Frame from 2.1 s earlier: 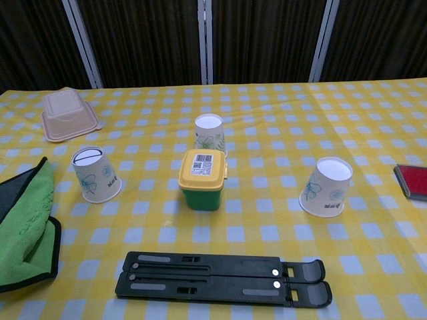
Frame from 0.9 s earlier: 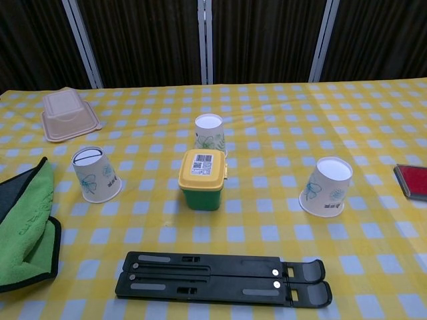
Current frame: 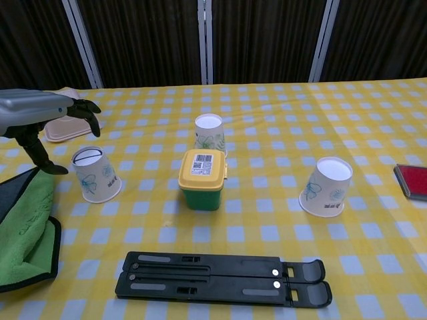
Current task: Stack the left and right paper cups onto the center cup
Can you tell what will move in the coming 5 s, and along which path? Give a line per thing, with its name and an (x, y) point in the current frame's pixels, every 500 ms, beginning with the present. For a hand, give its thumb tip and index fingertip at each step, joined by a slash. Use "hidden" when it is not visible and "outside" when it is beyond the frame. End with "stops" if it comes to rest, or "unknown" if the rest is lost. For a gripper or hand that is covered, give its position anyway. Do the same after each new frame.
white paper cup with black line on base: (96, 175) (96, 175) (99, 140) (137, 92) (187, 94) (208, 115) (210, 131) stops
left robot hand: (67, 172)/(98, 136) (81, 180)/(105, 151) (86, 141)/(106, 117) (126, 92)/(141, 64) (179, 92)/(196, 68) (204, 109)/(226, 78) (189, 112)/(218, 61) (161, 105)/(188, 47) outside outside outside
right robot hand: outside outside outside outside outside outside outside outside outside (418, 157)/(378, 93) (371, 176)/(334, 128)

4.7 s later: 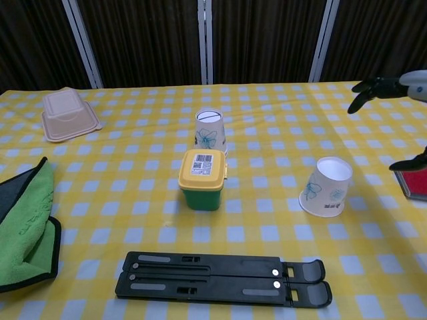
white paper cup with blue flowers: (326, 187) (326, 187) (327, 188) (321, 178) (292, 135) (243, 82) (225, 89) (222, 100) (214, 102) (209, 125) (210, 125)
right robot hand: (390, 168)/(349, 112) (357, 182)/(325, 139) (339, 190)/(315, 157) (336, 177)/(318, 150) (307, 134)/(292, 106) (258, 80)/(246, 49) (236, 87)/(226, 59) (232, 99)/(222, 73) (223, 102)/(214, 76) (230, 102)/(213, 60) outside

